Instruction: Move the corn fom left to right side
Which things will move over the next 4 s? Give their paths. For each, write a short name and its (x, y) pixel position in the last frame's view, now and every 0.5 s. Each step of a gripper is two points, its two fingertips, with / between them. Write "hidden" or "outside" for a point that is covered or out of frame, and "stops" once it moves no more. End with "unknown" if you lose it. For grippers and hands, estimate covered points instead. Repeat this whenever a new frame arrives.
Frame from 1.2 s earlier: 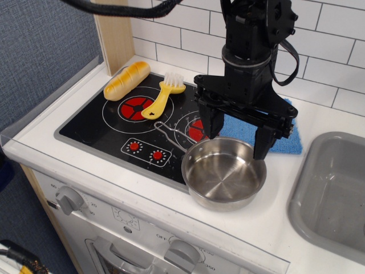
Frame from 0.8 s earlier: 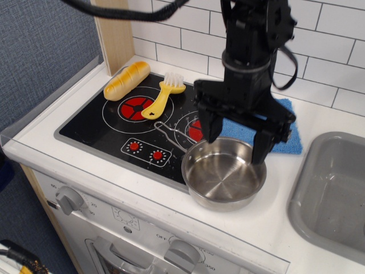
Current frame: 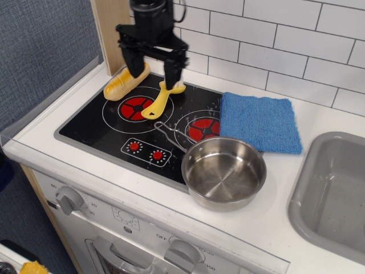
yellow toy bread loaf: (127, 81) (127, 81) (127, 81) (127, 81) (124, 86) (148, 77) (188, 94) (219, 141) (225, 164)
black robot gripper: (136, 77)/(171, 89) (120, 78)/(152, 88) (115, 79)/(145, 87) (111, 89)/(141, 95) (113, 94)/(135, 100) (134, 85)/(161, 92) (172, 103)/(202, 112) (203, 139)/(240, 156) (206, 144)/(250, 166)

